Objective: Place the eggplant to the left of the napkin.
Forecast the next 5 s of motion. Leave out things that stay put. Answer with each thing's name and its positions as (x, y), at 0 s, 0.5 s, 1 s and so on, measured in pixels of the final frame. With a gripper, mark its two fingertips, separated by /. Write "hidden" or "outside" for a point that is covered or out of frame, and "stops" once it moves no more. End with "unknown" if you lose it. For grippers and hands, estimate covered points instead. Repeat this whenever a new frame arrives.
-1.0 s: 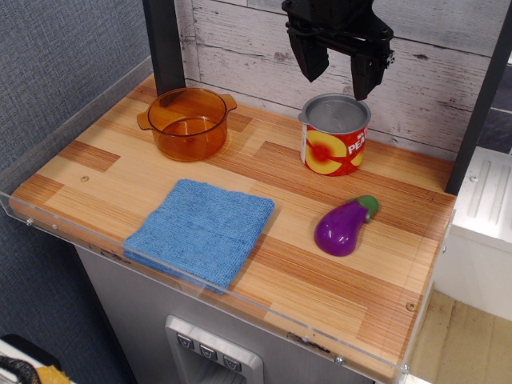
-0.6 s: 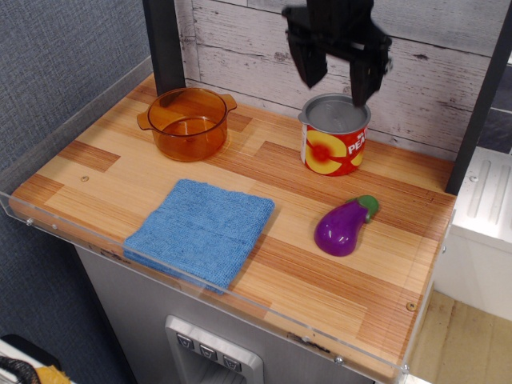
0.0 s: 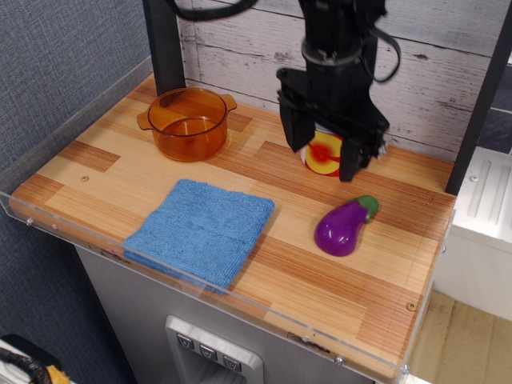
purple toy eggplant: (345, 226) (345, 226) (346, 226) (349, 227) (350, 225) (300, 209) (202, 190) (168, 182) (134, 174) (116, 180) (111, 186)
black robot gripper: (296, 150)/(346, 181) (303, 194)/(352, 227) (309, 230)/(355, 265) (312, 235)/(357, 266) (317, 234)/(360, 263) (265, 220)/(315, 247) (170, 208)/(225, 222) (140, 203)/(194, 209) (110, 198)/(162, 196) (94, 204)/(145, 199) (85, 209)/(142, 203)

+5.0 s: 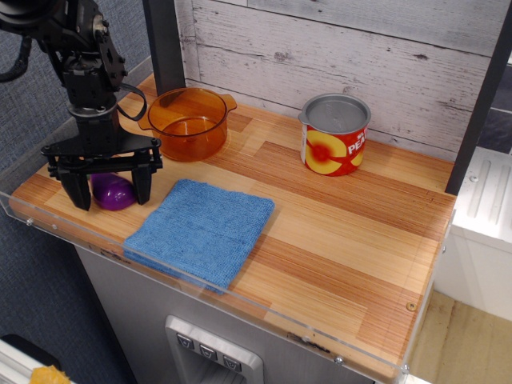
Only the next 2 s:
black robot gripper: (85, 209)/(142, 203) (78, 193)/(138, 192) (89, 160)/(151, 163) (112, 128)/(162, 142) (136, 95)/(174, 122)

